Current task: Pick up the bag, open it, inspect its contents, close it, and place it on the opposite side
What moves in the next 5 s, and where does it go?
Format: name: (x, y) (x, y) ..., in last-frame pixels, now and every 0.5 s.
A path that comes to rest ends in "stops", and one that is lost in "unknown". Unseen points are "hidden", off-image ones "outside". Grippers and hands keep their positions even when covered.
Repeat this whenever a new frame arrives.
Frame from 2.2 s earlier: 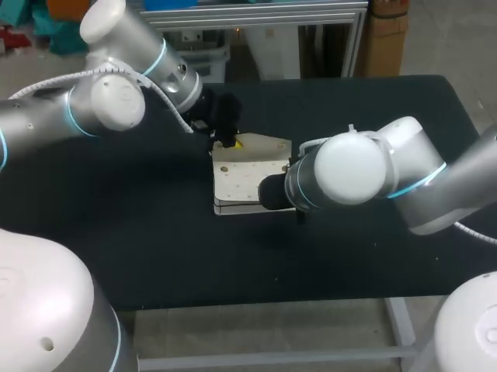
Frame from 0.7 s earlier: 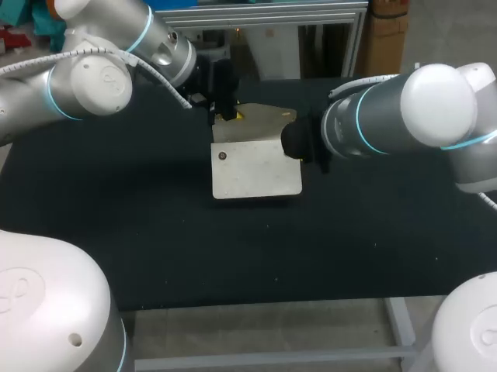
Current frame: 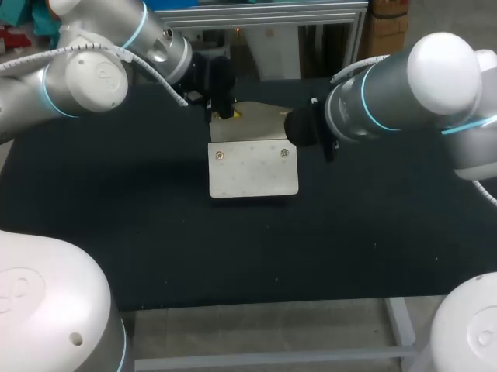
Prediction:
white handbag: (253, 153) (260, 144) (263, 140) (264, 140) (262, 140) (259, 139) (258, 138) (258, 140) (257, 144) stops
robot's left gripper: (236, 111) (250, 98) (250, 95) (248, 96) (246, 97) (240, 96) (241, 96) (242, 100) (241, 104) stops
robot's right gripper: (302, 130) (288, 113) (283, 114) (285, 118) (280, 123) (278, 130) (280, 137) (278, 137) (275, 139) (275, 144) (274, 151)

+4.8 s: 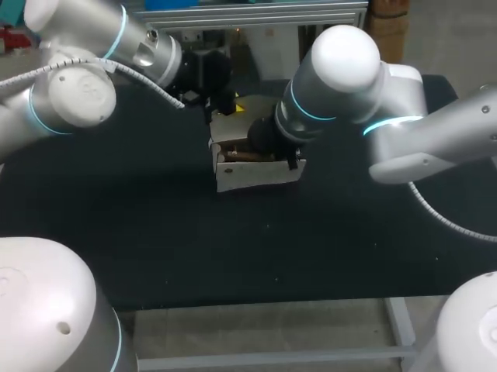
white handbag: (256, 145) (256, 146) (256, 146) (256, 146) (256, 146) (258, 147) (258, 152) (257, 158) (255, 164) stops
robot's left gripper: (239, 105) (238, 107) (239, 108) (239, 107) (239, 107) (240, 105) (244, 108) (242, 117) (240, 122) (239, 124) (240, 127)
robot's right gripper: (274, 148) (273, 152) (273, 152) (273, 152) (273, 147) (274, 130) (281, 110) (293, 114) (301, 125) (304, 144) (299, 145)

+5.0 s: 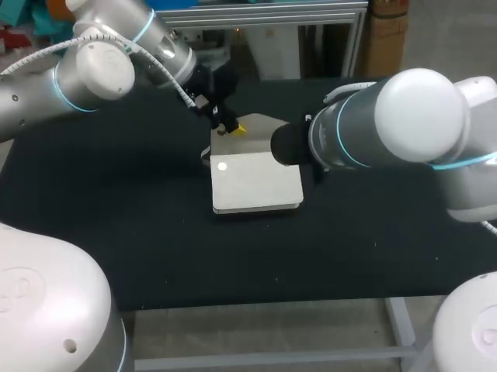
white handbag: (256, 167) (256, 170) (257, 173) (257, 177) (257, 179) (256, 181) (256, 182) (256, 183) (256, 189) stops
robot's left gripper: (240, 127) (241, 130) (242, 135) (246, 140) (247, 143) (251, 145) (250, 147) (251, 147) (249, 160) (247, 168) (242, 162)
robot's right gripper: (299, 145) (290, 171) (289, 198) (296, 207) (292, 207) (290, 204) (287, 199) stops

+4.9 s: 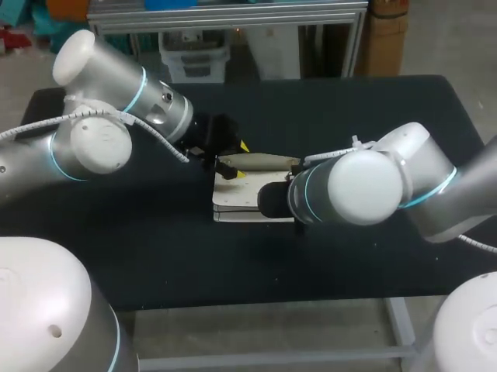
robot's left gripper: (242, 162) (245, 159) (244, 157) (245, 174) (245, 187) (241, 182) (241, 176) (237, 173) (241, 176) (239, 189) (240, 178)

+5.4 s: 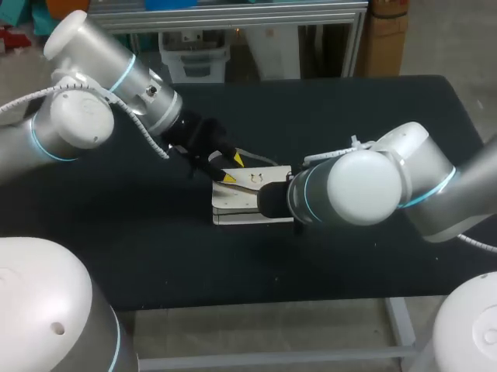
robot's left gripper: (234, 170) (235, 164) (234, 162) (231, 159) (215, 156) (217, 155) (218, 140) (208, 145) (206, 147) (211, 153) (207, 164)
robot's right gripper: (286, 200) (285, 200) (280, 194) (288, 184) (313, 180) (316, 178) (312, 160) (321, 150) (327, 151) (327, 157) (334, 159)

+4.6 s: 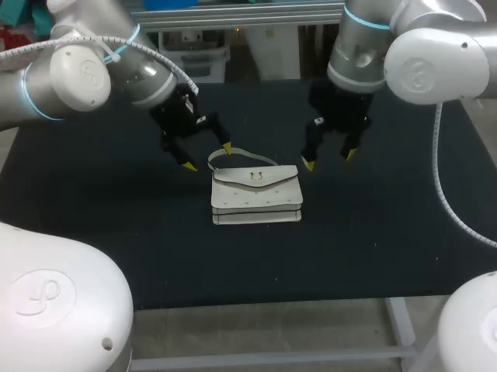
robot's left gripper: (210, 155) (208, 164) (210, 166) (215, 173) (214, 176) (210, 174) (214, 170) (215, 170) (217, 172) (218, 174) (218, 177)
robot's right gripper: (329, 158) (336, 160) (328, 159) (320, 167) (309, 172) (301, 173) (298, 175) (294, 172) stops

